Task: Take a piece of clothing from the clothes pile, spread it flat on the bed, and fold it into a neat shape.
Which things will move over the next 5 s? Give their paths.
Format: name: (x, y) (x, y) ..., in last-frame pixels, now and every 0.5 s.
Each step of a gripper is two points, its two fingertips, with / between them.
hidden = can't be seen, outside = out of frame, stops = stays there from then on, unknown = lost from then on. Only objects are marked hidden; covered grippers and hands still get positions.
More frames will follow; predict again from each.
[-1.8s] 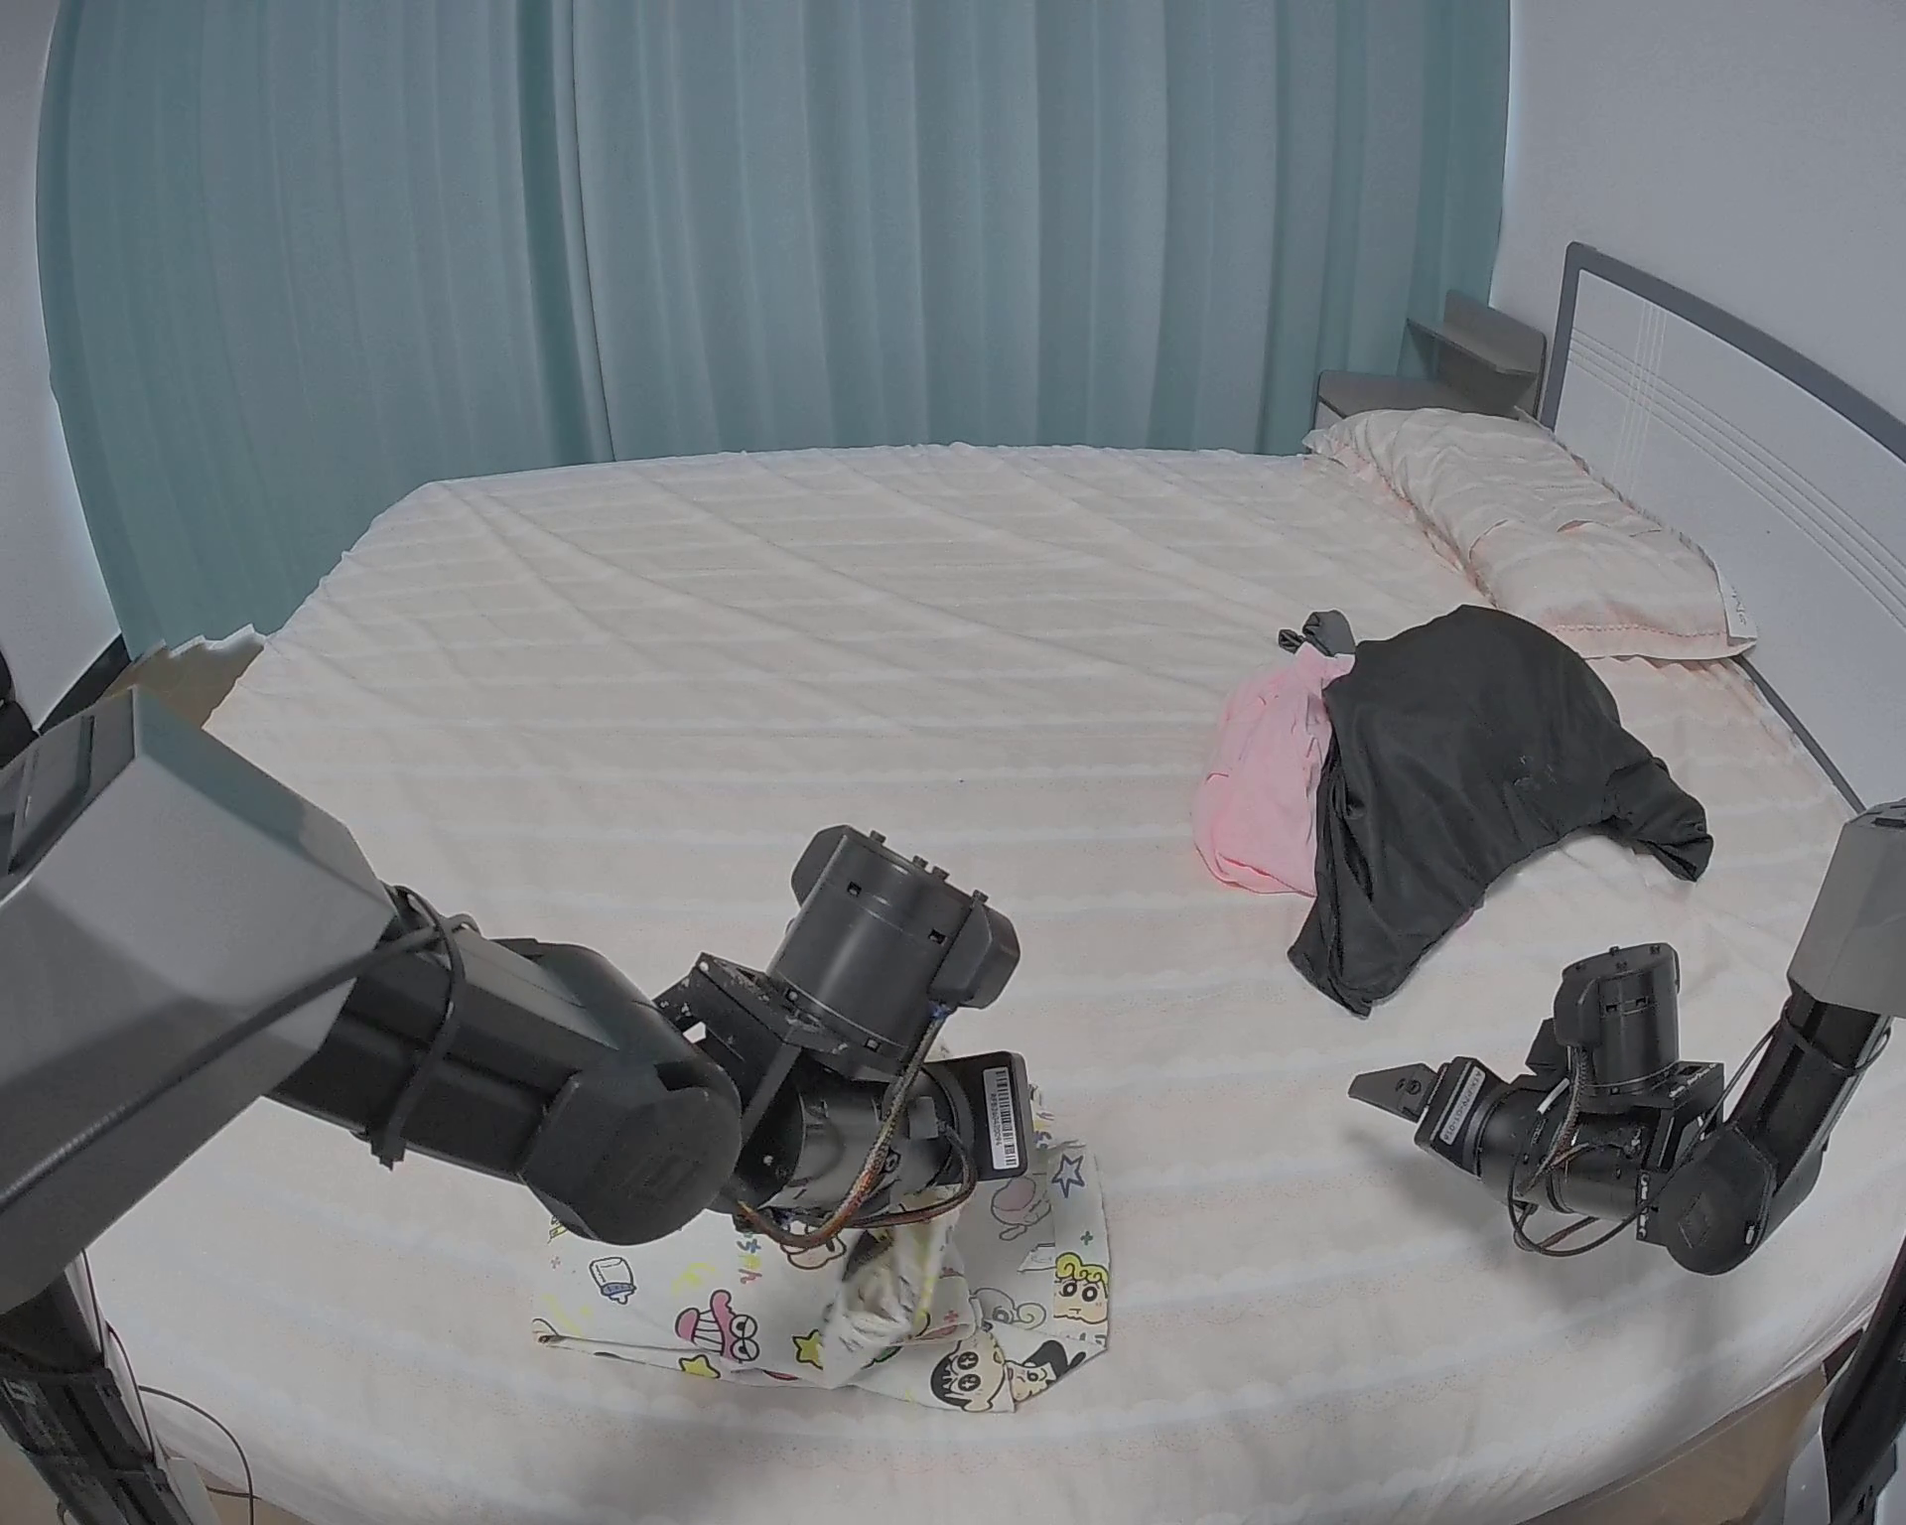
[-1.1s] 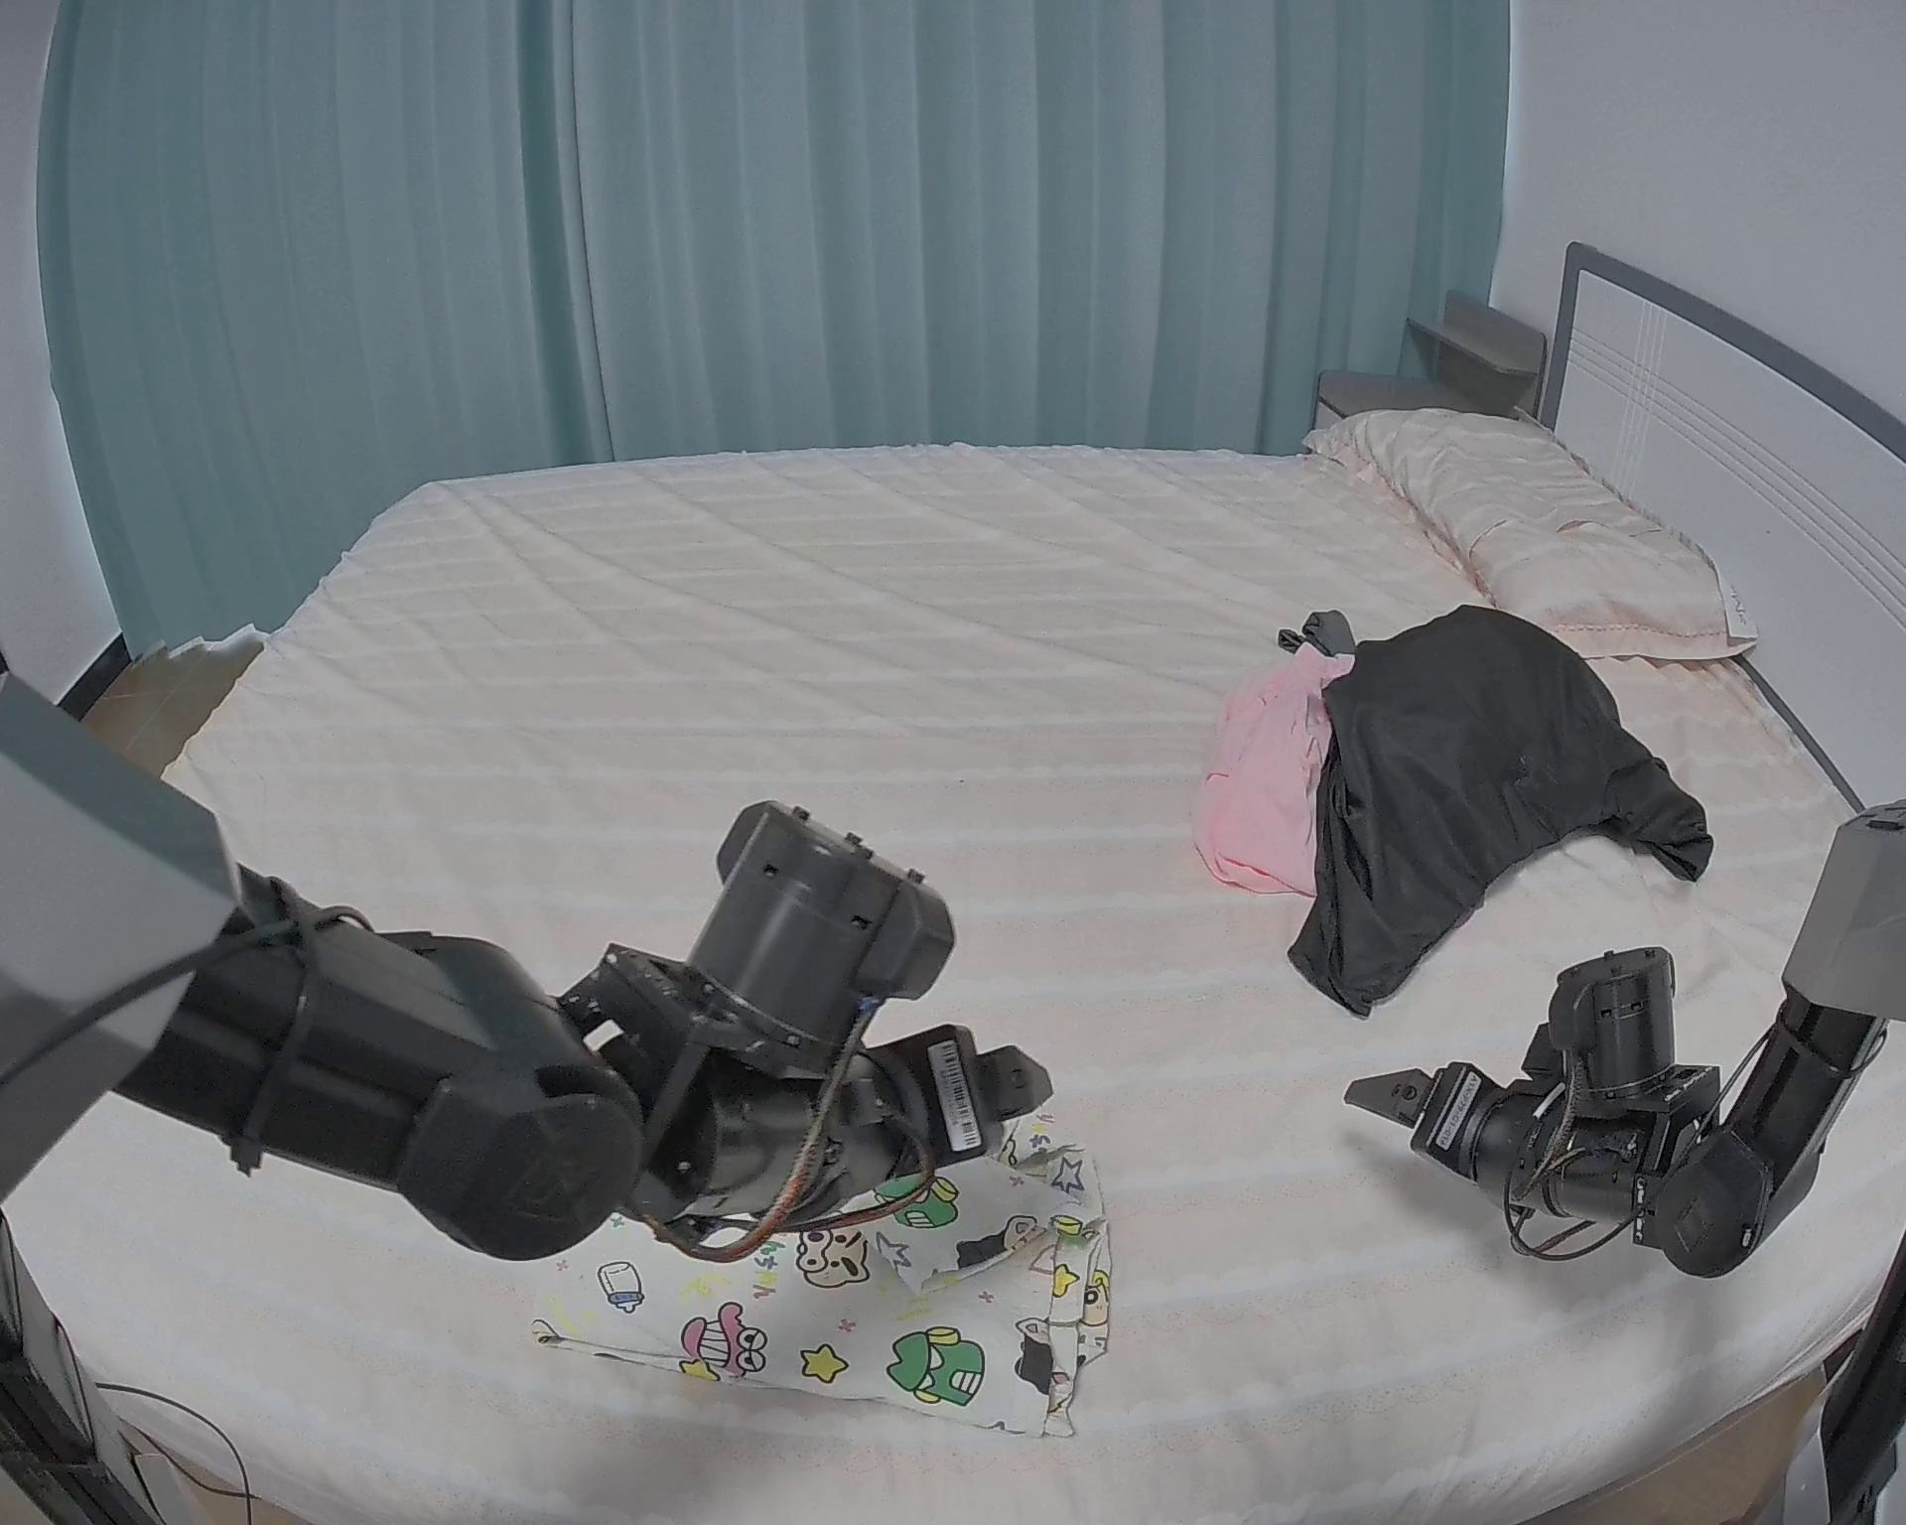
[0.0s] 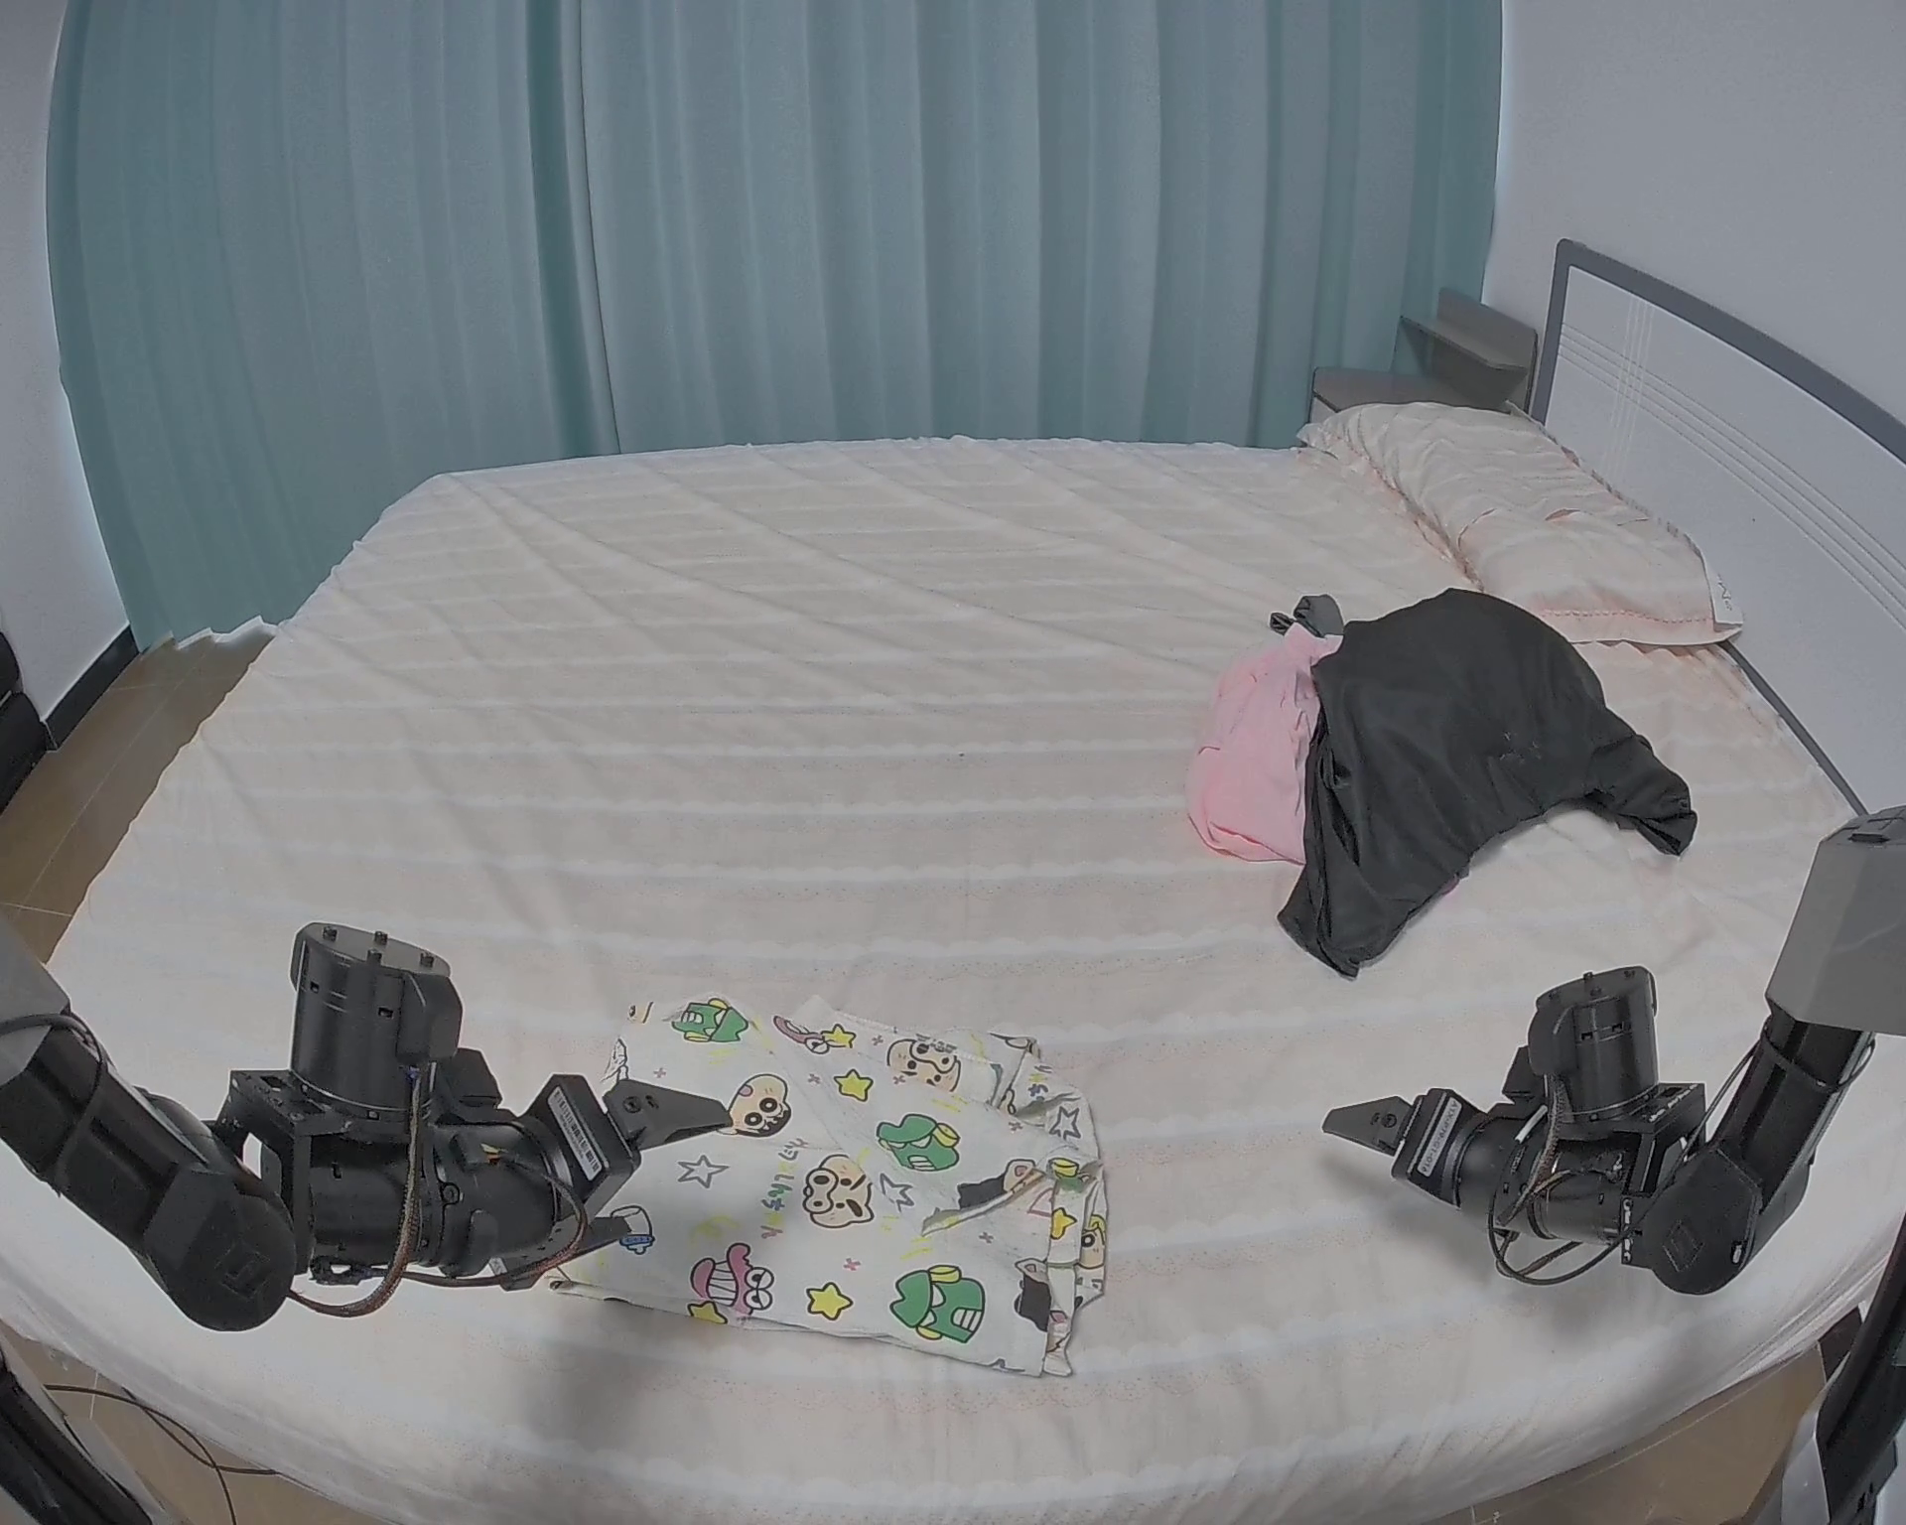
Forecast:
white cartoon-print garment: (846, 1185) (903, 1181) (949, 1188) (965, 1194) stops
robot's left gripper: (627, 1222)/(725, 1119) (606, 1240)/(694, 1134) (623, 1218)/(703, 1117) (626, 1247)/(704, 1152) (629, 1259)/(708, 1165) stops
robot's right gripper: (1334, 1120)/(1429, 1180) (1336, 1116)/(1431, 1177) (1216, 1066)/(1311, 1143) (1037, 1147)/(1156, 1211) (1025, 1192)/(1150, 1249) (1028, 1174)/(1134, 1222) (1129, 1133)/(1134, 1137) (1188, 1023)/(1192, 1027) (1181, 951)/(1270, 1040) (1074, 969)/(1177, 1053) (1134, 944)/(1225, 1029)

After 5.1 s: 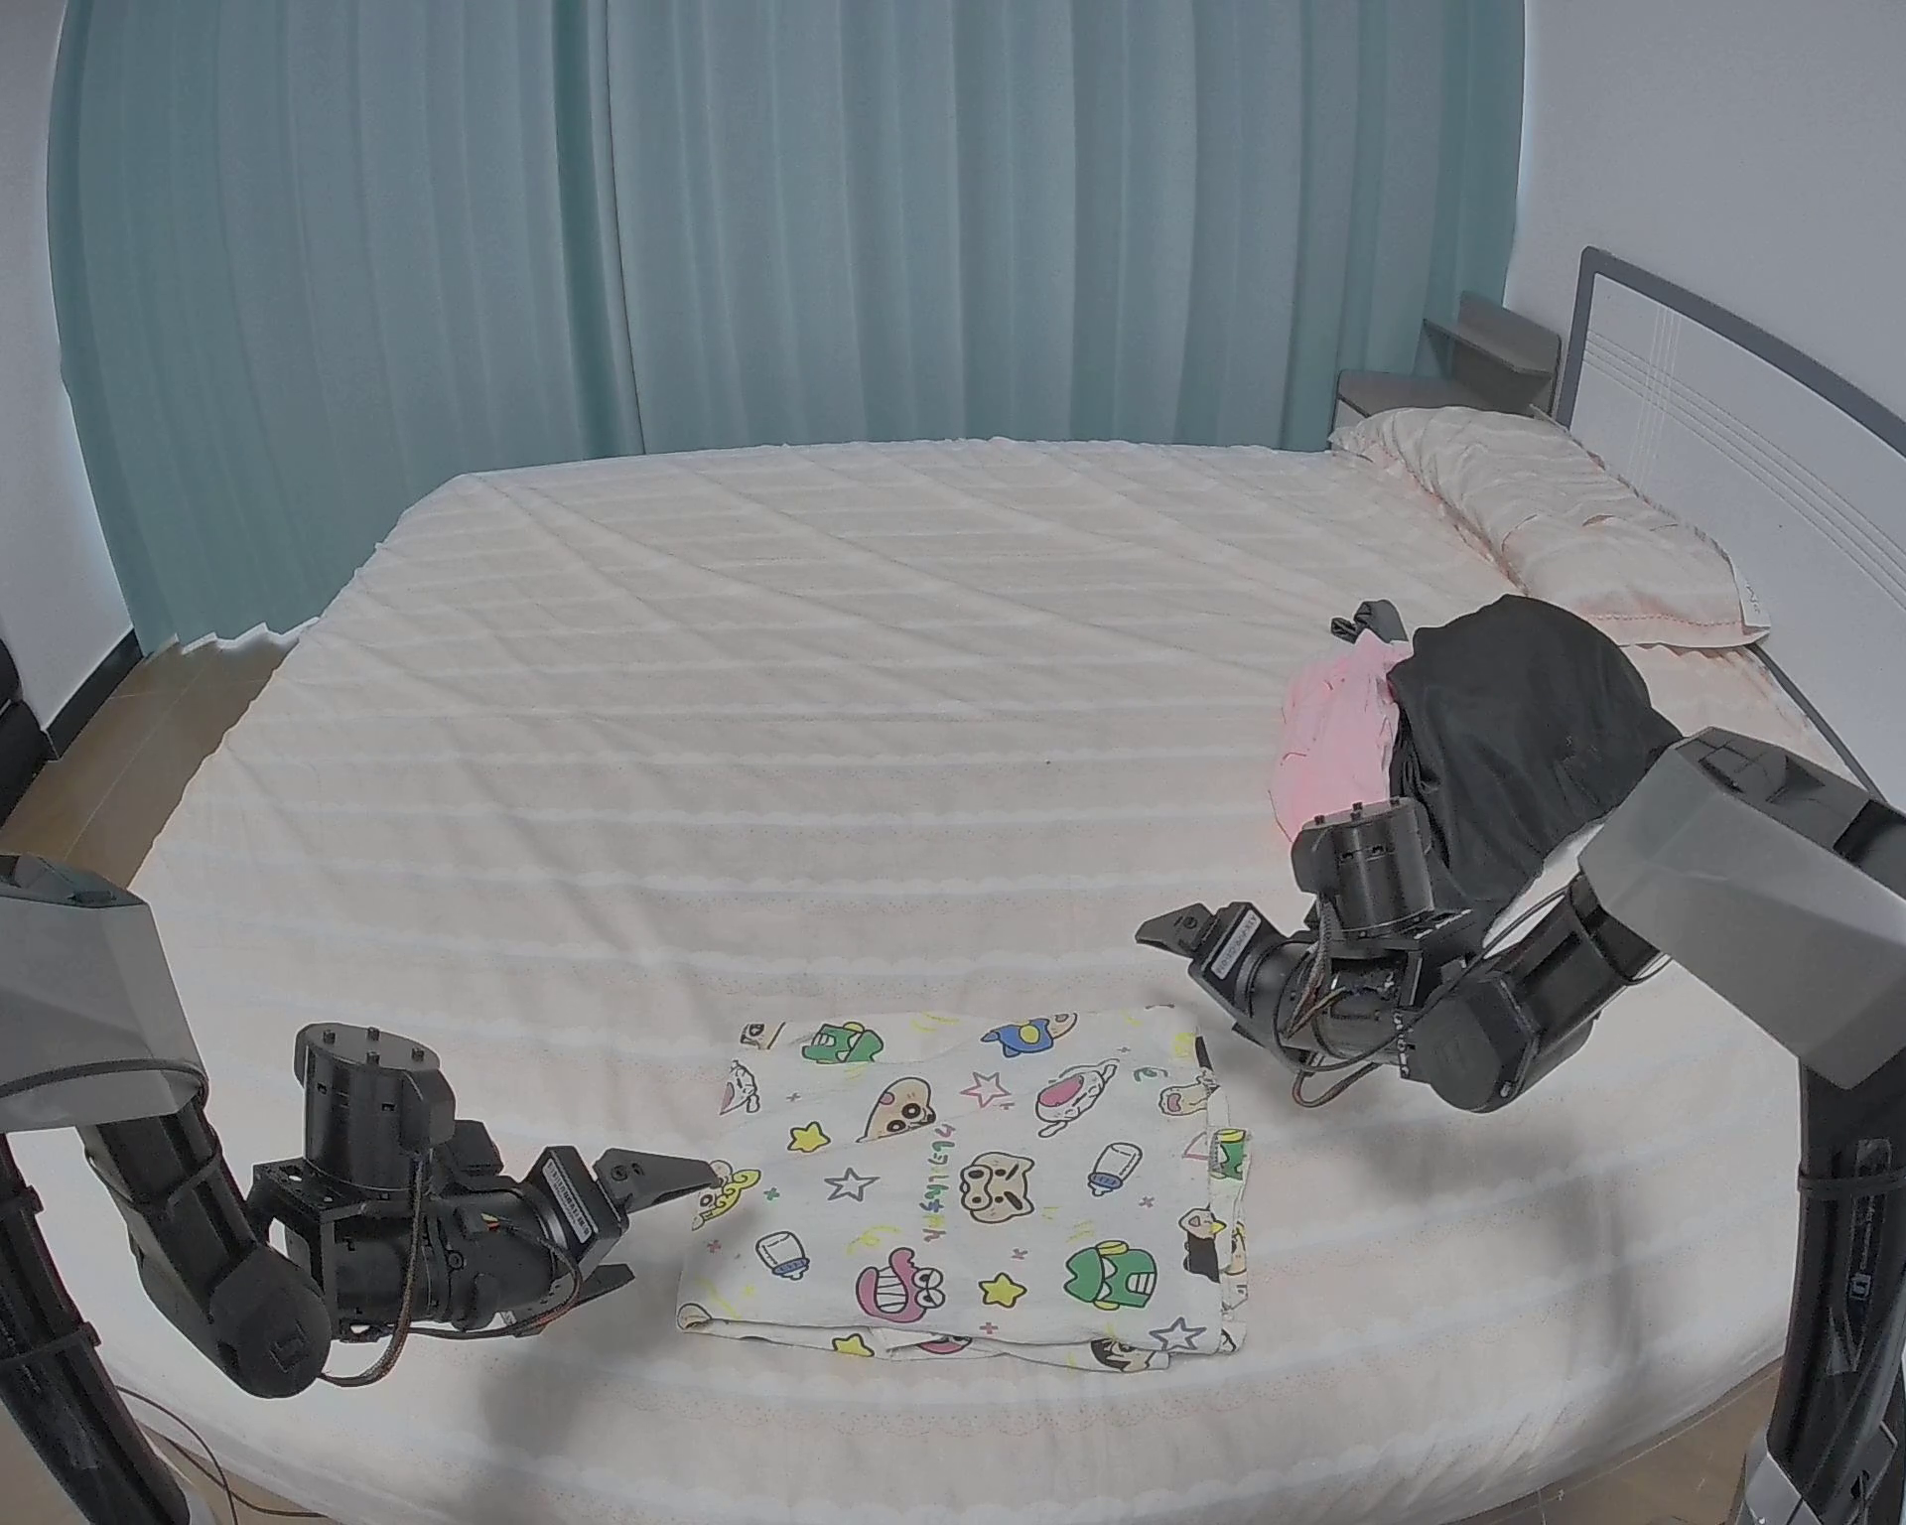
robot's right gripper: (1149, 935)/(1239, 1021) (1187, 1115)/(1302, 1164) (1129, 1242)/(1257, 1257) (1128, 1298)/(1181, 1297) (1196, 1310)/(1203, 1310) (1208, 1334)/(1238, 1330) (1155, 1202)/(1278, 1212) (1106, 1138)/(1226, 1158) (1117, 1085)/(1228, 1124) (1124, 1068)/(1215, 1108) (1193, 1065)/(1197, 1067)

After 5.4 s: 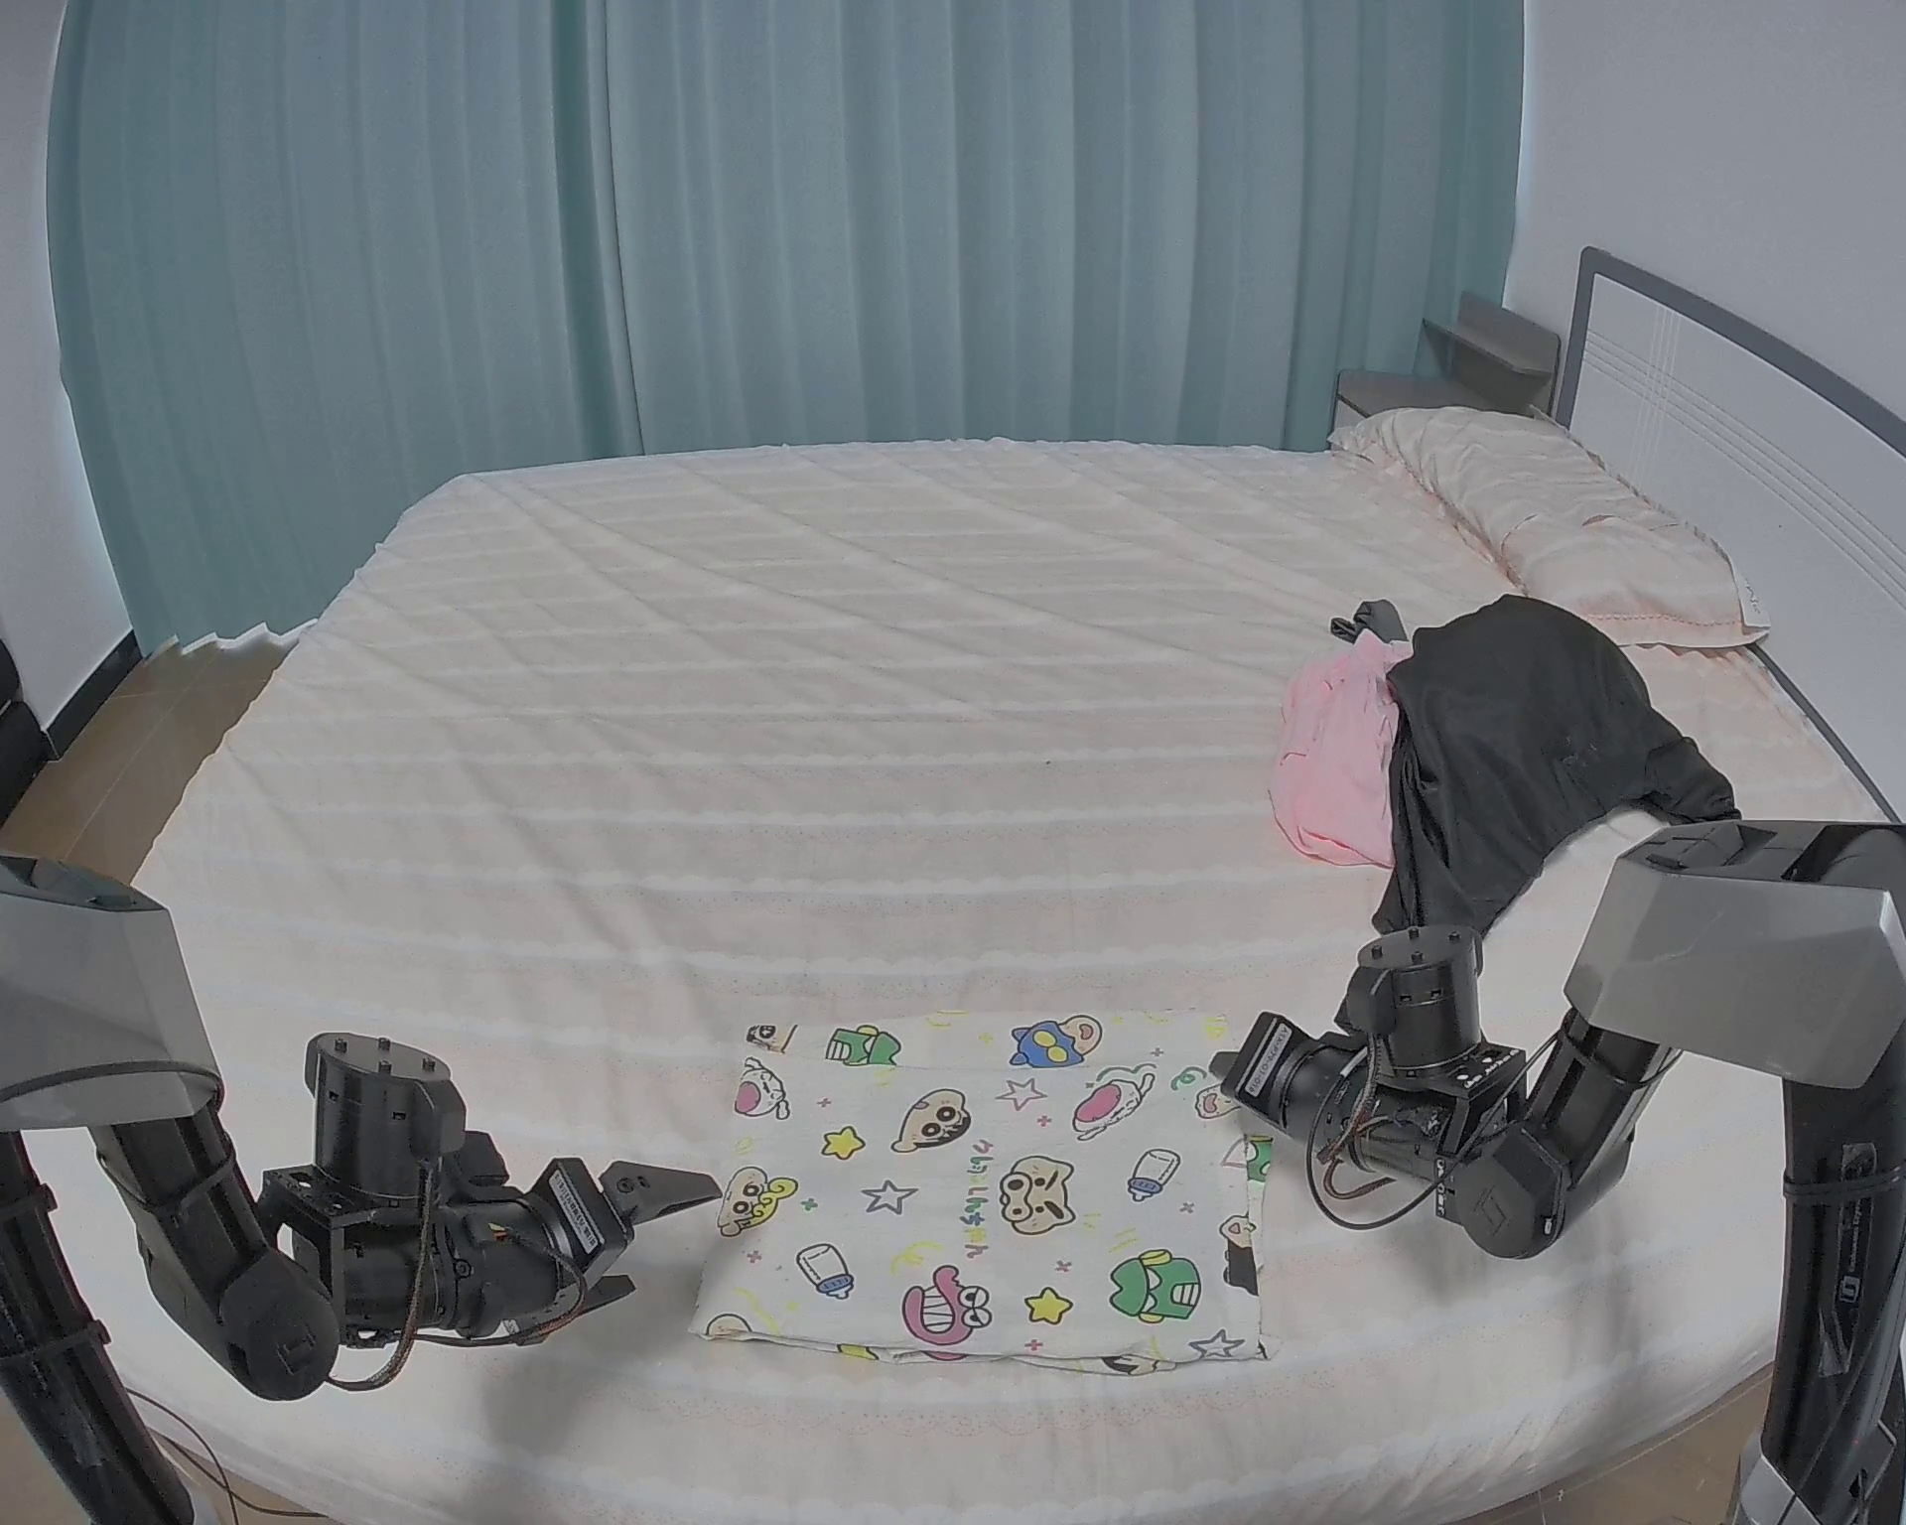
robot's left gripper: (631, 1280)/(714, 1191) (632, 1278)/(715, 1188) (637, 1219)/(732, 1143) (756, 1173)/(865, 1112) (791, 1187)/(904, 1133) (836, 1176)/(844, 1172) (828, 1189)/(835, 1185) (827, 1186)/(835, 1183) (827, 1173)/(835, 1169) stops
robot's right gripper: (1220, 1058)/(1224, 1061) (1226, 1071)/(1240, 1080) (1215, 1106)/(1314, 1158) (1154, 1169)/(1259, 1201) (1103, 1187)/(1213, 1210) (1141, 1190)/(1147, 1191) (1148, 1186)/(1155, 1188) (1148, 1178)/(1154, 1180) (1147, 1160)/(1153, 1162) (1155, 1141)/(1161, 1144) (1160, 1138)/(1166, 1141)

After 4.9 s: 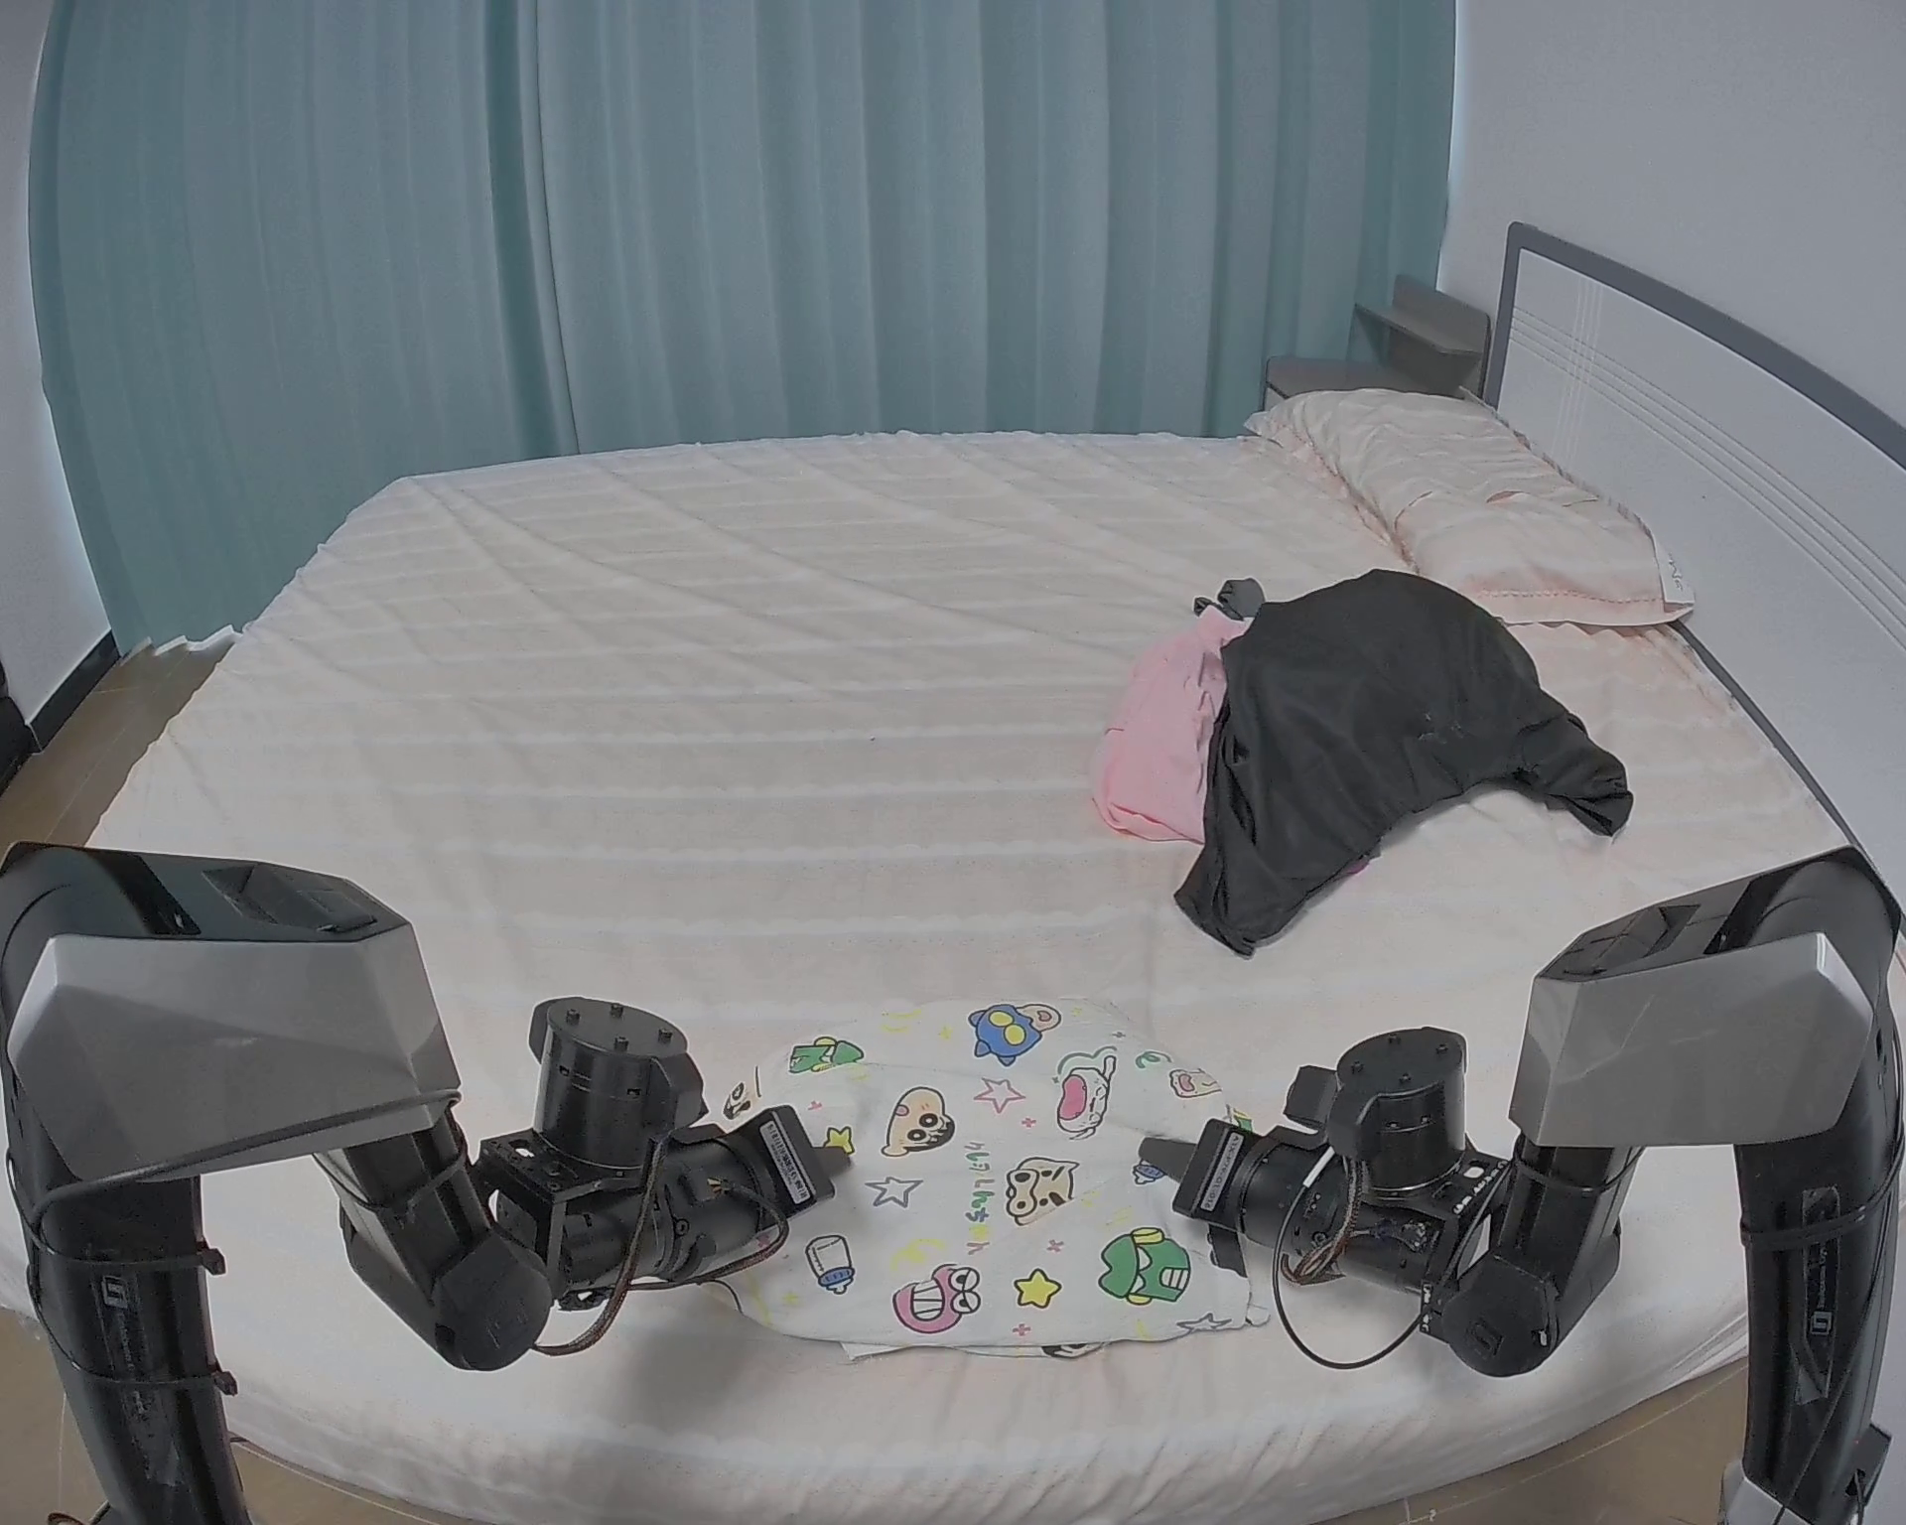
white cartoon-print garment: (977, 1179) (980, 1179) (969, 1186) (958, 1195) stops
robot's left gripper: (826, 1158)/(834, 1153) (828, 1159)/(835, 1155) (824, 1159)/(831, 1154) (707, 1176)/(821, 1128) (646, 1118)/(746, 1048) (649, 1110)/(747, 1037) (651, 1114)/(749, 1042) (700, 1099)/(793, 1008) (772, 1162)/(880, 1082) (760, 1218)/(877, 1152) (747, 1160)/(861, 1082)
robot's right gripper: (1159, 1138)/(1165, 1141) (1164, 1134)/(1170, 1136) (1170, 1130)/(1176, 1133) (1162, 1116)/(1257, 1157) (1170, 1226)/(1271, 1236) (1205, 1295)/(1219, 1294) (1254, 1336)/(1259, 1335) (1199, 1306)/(1311, 1279) (1199, 1297)/(1312, 1273) (1202, 1285)/(1316, 1263) (1187, 1133)/(1301, 1128)

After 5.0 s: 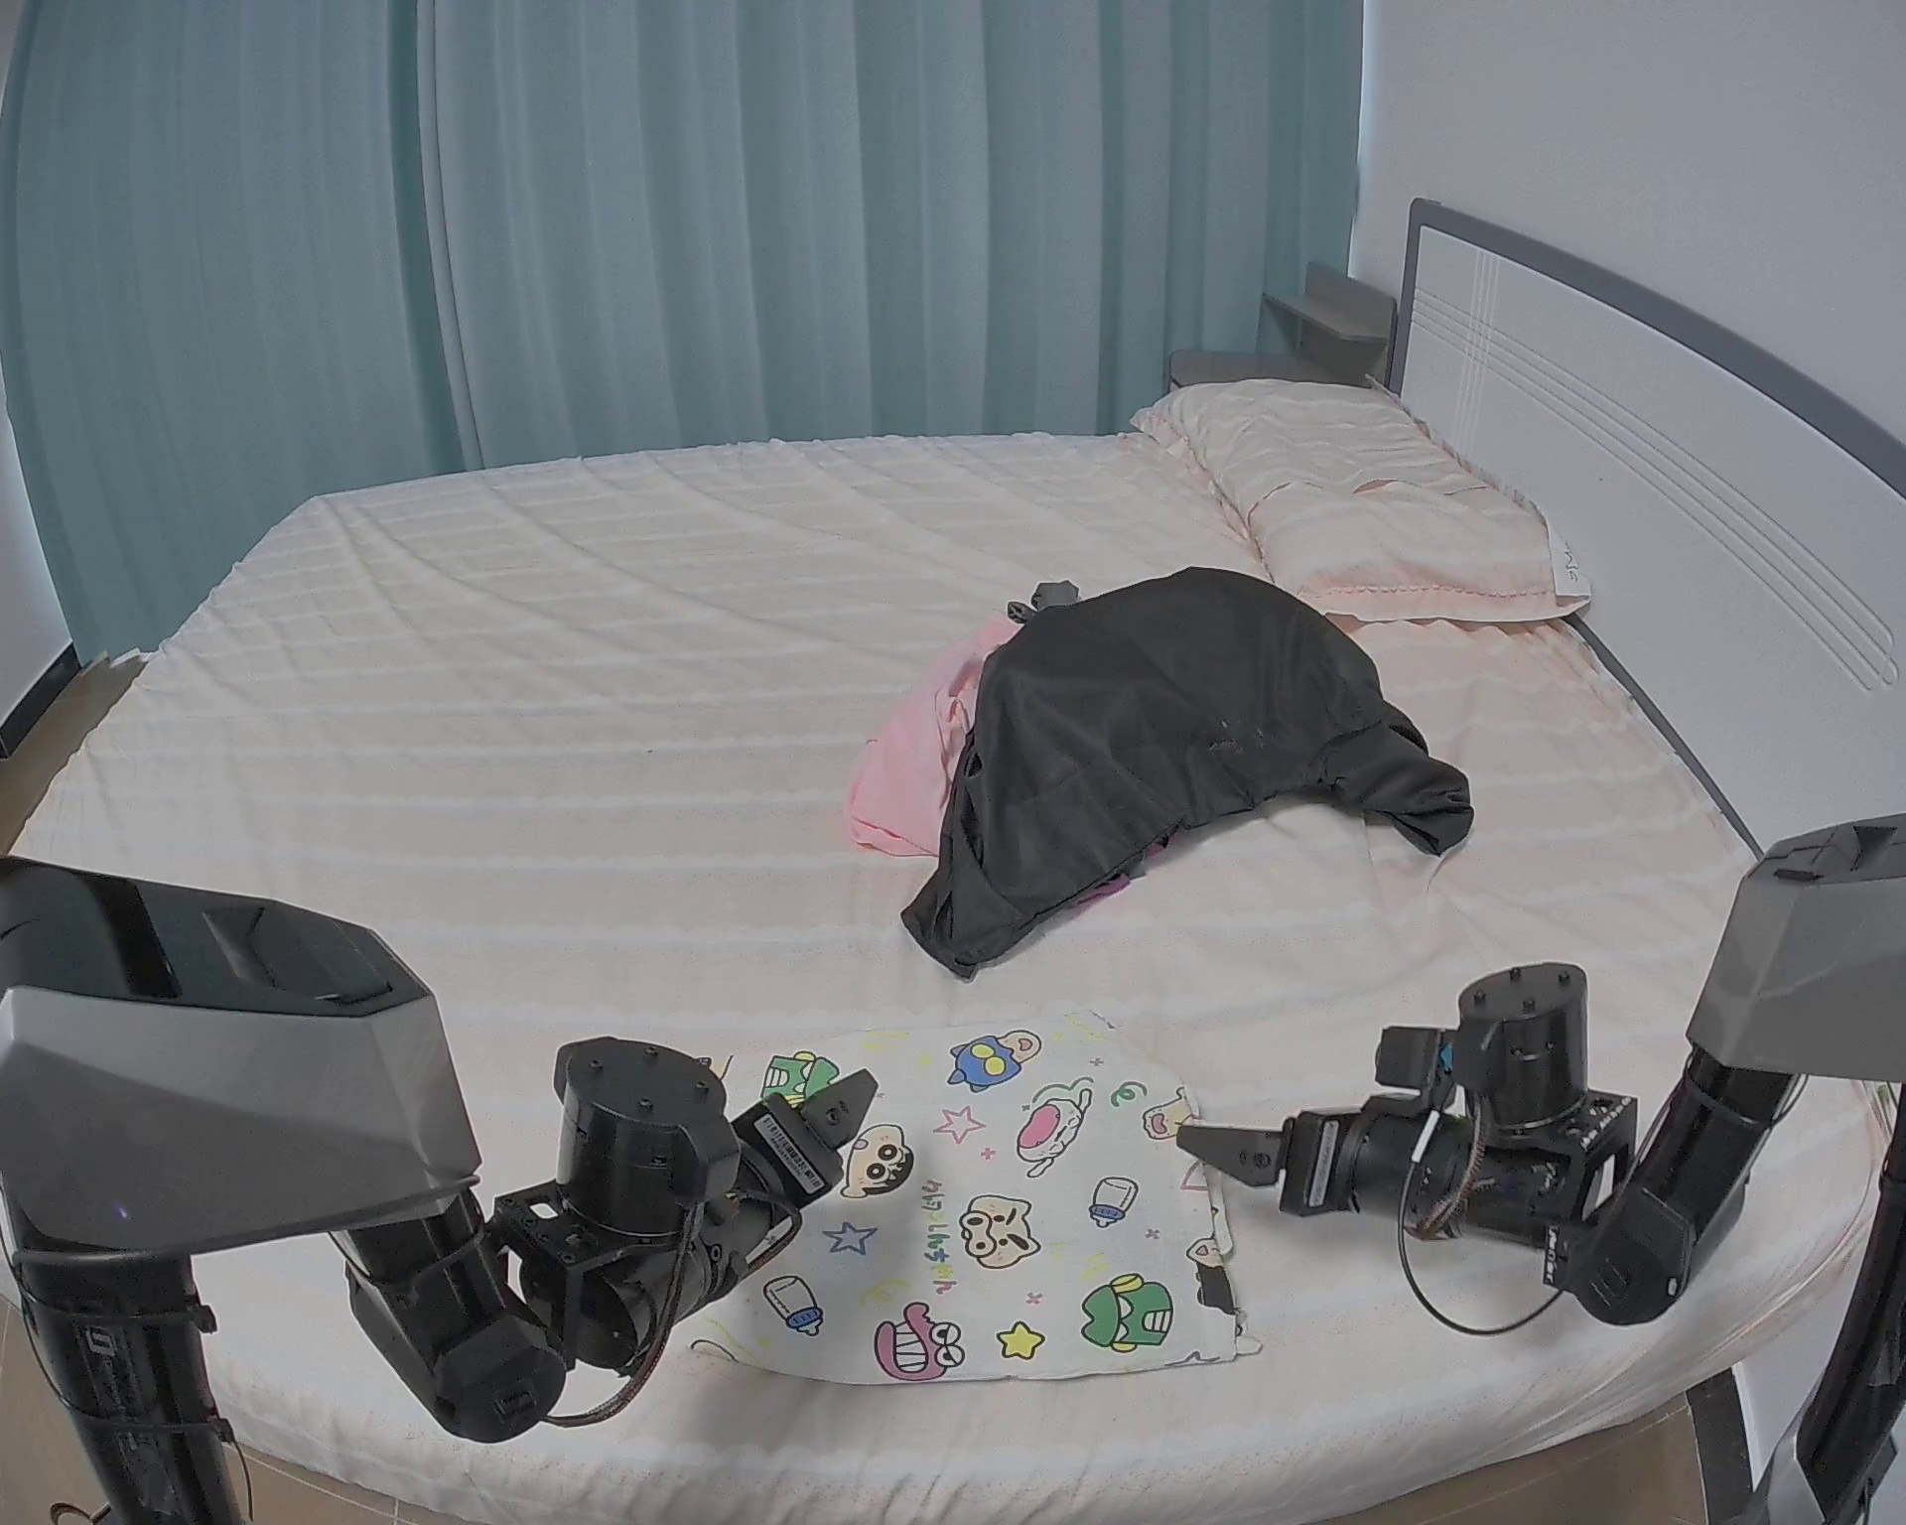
robot's left gripper: (747, 1160)/(861, 1082) (746, 1163)/(858, 1085) (749, 1178)/(861, 1102) (750, 1185)/(862, 1110) (750, 1188)/(863, 1114) stops
robot's right gripper: (1187, 1133)/(1301, 1128) (1106, 1031)/(1219, 1061) (1082, 1016)/(1190, 1050) (1144, 1015)/(1149, 1017) (1157, 1005)/(1178, 1016) (1085, 1009)/(1184, 1056) (1138, 1021)/(1143, 1024) (1148, 1016)/(1158, 1021) (1072, 1038)/(1163, 1084) (1128, 1019)/(1132, 1022) (1147, 1017)/(1150, 1020)

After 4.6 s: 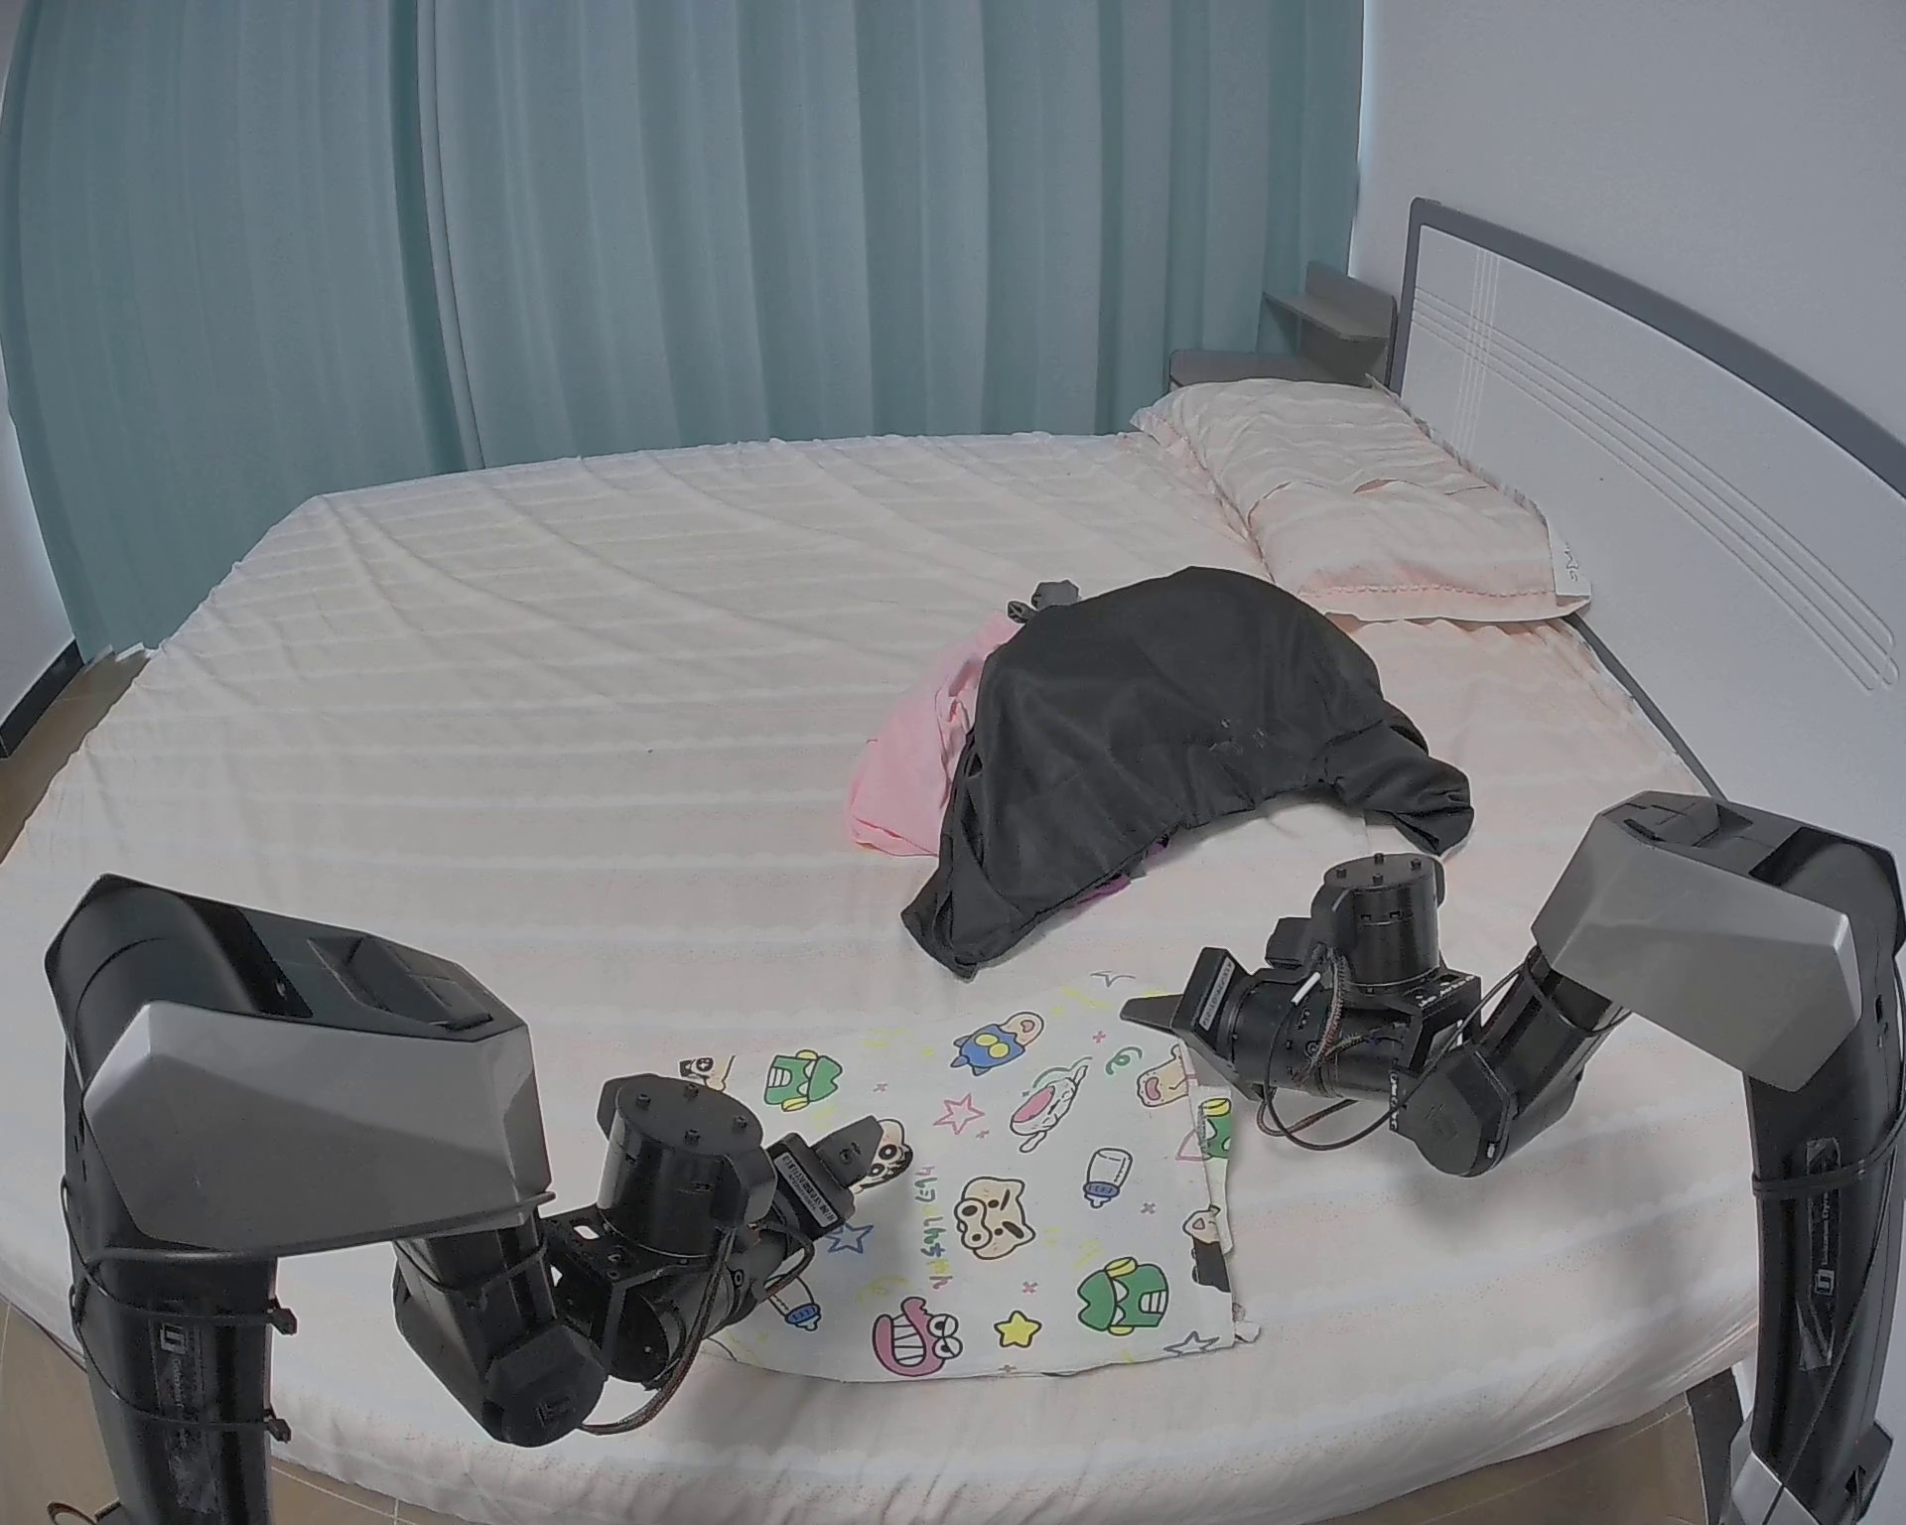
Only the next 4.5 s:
robot's left gripper: (753, 1199)/(867, 1127) (753, 1199)/(867, 1128) (745, 1185)/(857, 1111) (612, 1018)/(717, 926) (331, 943)/(435, 851) (84, 1015)/(184, 941) outside/(30, 1121) outside/(15, 1212) outside/(44, 1217) (24, 1240)/(145, 1278)
robot's right gripper: (1133, 1006)/(1136, 1009) (1145, 1021)/(1152, 1027) (1130, 995)/(1207, 1060) (1275, 948)/(1360, 1008) (1511, 951)/(1585, 987) (1667, 1197)/(1737, 1168) (1711, 1335)/(1807, 1251) (1764, 1315)/(1869, 1228) stops

